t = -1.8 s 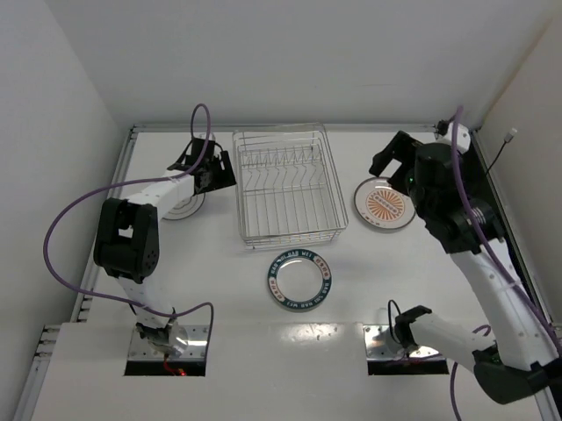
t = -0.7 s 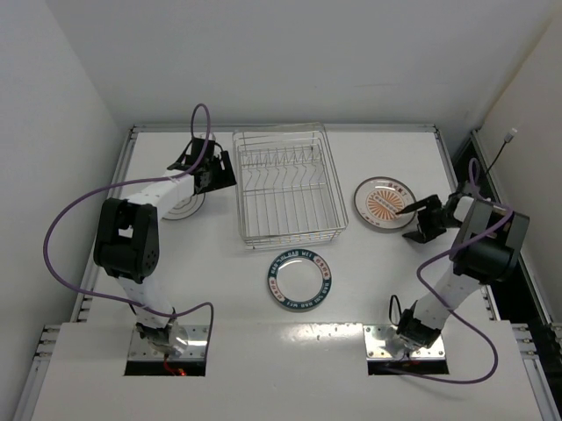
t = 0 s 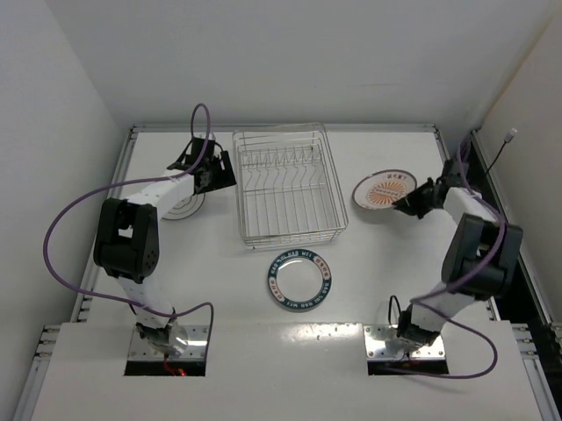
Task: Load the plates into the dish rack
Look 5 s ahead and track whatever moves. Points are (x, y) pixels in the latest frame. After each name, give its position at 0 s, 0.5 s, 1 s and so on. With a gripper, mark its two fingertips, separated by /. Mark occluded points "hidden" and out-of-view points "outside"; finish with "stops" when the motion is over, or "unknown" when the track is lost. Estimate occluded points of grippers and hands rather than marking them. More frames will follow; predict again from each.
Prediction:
orange sunburst plate: (385, 189) (365, 112) (335, 132) (330, 134) (328, 136) hidden hidden (318, 153) stops
right gripper: (392, 203)/(395, 208) (368, 141)/(372, 143) (333, 150)/(338, 152) (324, 154)/(328, 155) (317, 158)/(321, 159) (309, 161)/(314, 162) (308, 165)/(313, 166) (309, 171)/(315, 172) (329, 181)/(344, 183) (328, 247)/(343, 260) (316, 278)/(323, 289)

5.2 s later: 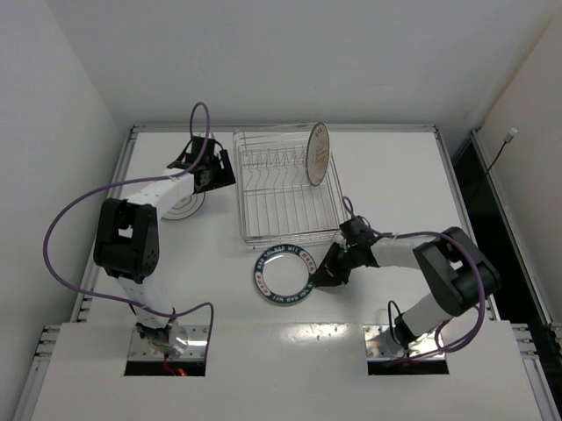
green-rimmed plate: (285, 275) (296, 270) (313, 257) hidden (309, 148) (308, 154) stops
white plate with thin dark rim: (181, 196) (181, 196) (181, 196) (181, 196) (181, 196) (181, 196) (181, 196) (176, 196) (186, 194) (193, 186) (196, 182)
left gripper: (235, 182)/(226, 150) (234, 182)/(225, 150) (234, 181)/(225, 150) (234, 181)/(224, 149) (234, 181)/(224, 148) (234, 181)/(224, 148) (222, 184)/(212, 155) (158, 219)/(171, 192) (165, 213)/(176, 188) (175, 204)/(182, 190) (180, 199)/(182, 196)
right gripper: (311, 278)/(314, 284) (318, 277)/(321, 281) (329, 239)/(333, 243) (315, 179)/(320, 180) (303, 162)/(307, 163) (300, 164)/(304, 165) (294, 171)/(314, 174) (303, 208)/(322, 210) (297, 212)/(315, 212) stops

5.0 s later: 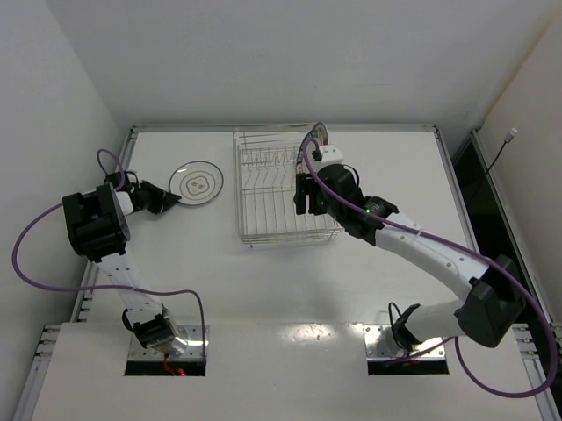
white plate with thin dark rim: (196, 183) (191, 153) (249, 156) (278, 166) (302, 161) (312, 133) (314, 145) (311, 146) (309, 147) (305, 151) (300, 157)
left gripper: (180, 200)/(182, 197) (177, 176)/(179, 173) (228, 175)/(231, 173) (254, 180)/(255, 178) (261, 179)/(254, 168) (243, 168)/(217, 140) (237, 176)/(217, 146) stops
right gripper: (299, 214)/(317, 214) (299, 213)/(319, 216) (288, 202)/(313, 213) (300, 189)/(311, 196) (315, 176)/(318, 179) (315, 158)/(319, 161) (309, 172)/(314, 174) (307, 174)/(311, 176) (304, 174)/(309, 176) (301, 176)/(305, 178) (295, 175)/(301, 177)

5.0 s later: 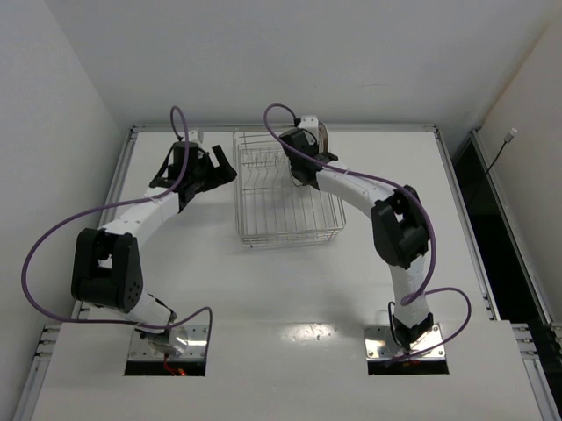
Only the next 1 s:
right gripper: (295, 175)/(300, 177) (301, 164)/(323, 172) (343, 225)/(364, 230)

